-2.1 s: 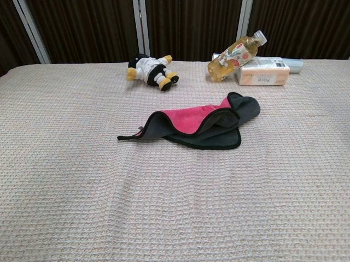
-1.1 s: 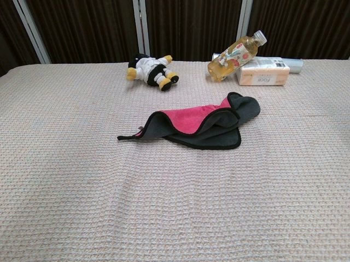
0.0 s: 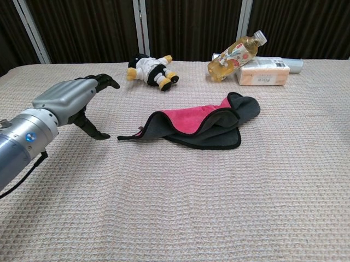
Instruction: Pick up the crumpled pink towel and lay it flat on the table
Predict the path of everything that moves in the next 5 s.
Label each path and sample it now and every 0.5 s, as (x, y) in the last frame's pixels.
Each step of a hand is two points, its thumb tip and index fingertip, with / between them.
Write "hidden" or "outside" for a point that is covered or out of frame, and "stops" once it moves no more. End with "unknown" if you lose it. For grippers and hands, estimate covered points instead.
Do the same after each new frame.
pink and gray towel: (200, 123) (200, 123) (200, 123) (200, 123) (201, 123) (200, 122) (203, 105) (226, 83) (257, 64) (268, 74) (267, 67)
left robot hand: (109, 136)/(119, 87) (126, 140)/(136, 97) (133, 135)/(141, 105) (138, 134)/(144, 116) (144, 135)/(146, 124) (141, 129)/(141, 120) (157, 76)/(159, 65) outside outside (278, 7)/(284, 2) outside
right robot hand: outside outside outside outside outside outside outside outside (313, 106)/(308, 58) (302, 112)/(301, 87) (294, 126)/(297, 114)

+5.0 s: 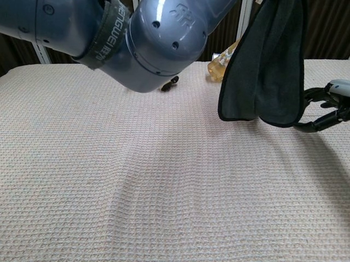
pink and gray towel: (267, 67) (260, 69) (256, 71) (259, 72) (264, 75) (264, 71) (263, 68) (257, 65) (238, 57) (230, 49) (226, 44)
left robot hand: outside (267, 2)/(275, 0) (270, 2)/(277, 0) (278, 4)/(285, 0) (284, 7)/(290, 2) (276, 2)/(283, 0) outside outside outside outside outside
right robot hand: (294, 126)/(297, 114) (292, 124)/(295, 118) (287, 125)/(287, 117) (277, 131)/(279, 117) (272, 129)/(277, 120) (283, 123)/(287, 118) (297, 118)/(301, 113) (306, 104)/(310, 98) (311, 60)/(311, 51) (304, 25)/(303, 17) (285, 5)/(283, 3)

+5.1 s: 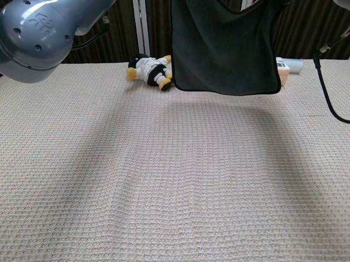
pink and gray towel: (225, 43) (230, 45) (234, 79) (235, 102) (236, 115) (236, 128) (235, 137) (234, 144) (234, 150) (233, 152) (233, 157)
left robot hand: outside (172, 3)/(172, 0) (173, 59)/(172, 48) (164, 94)/(163, 84) (155, 117)/(154, 108) (152, 140)/(151, 130) (151, 156)/(151, 146) (154, 170)/(154, 161) (154, 184)/(154, 175) (151, 188)/(153, 180) (148, 199)/(161, 172)
right robot hand: (282, 2)/(279, 0) (296, 7)/(294, 0) (306, 64)/(301, 52) (314, 98)/(305, 85) (321, 125)/(309, 111) (326, 146)/(315, 131) (327, 161)/(317, 146) (325, 171)/(317, 158) (323, 182)/(315, 168) (322, 185)/(314, 171) (324, 189)/(311, 166)

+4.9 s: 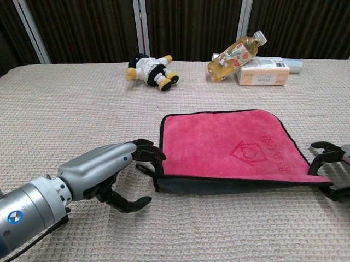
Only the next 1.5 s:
pink and gray towel: (233, 155) (234, 165) stops
left robot hand: (150, 199)/(160, 175) (131, 192)/(150, 154) (84, 158)/(104, 116) outside
right robot hand: (321, 187)/(312, 174) (336, 189)/(315, 137) (348, 166)/(336, 115) outside

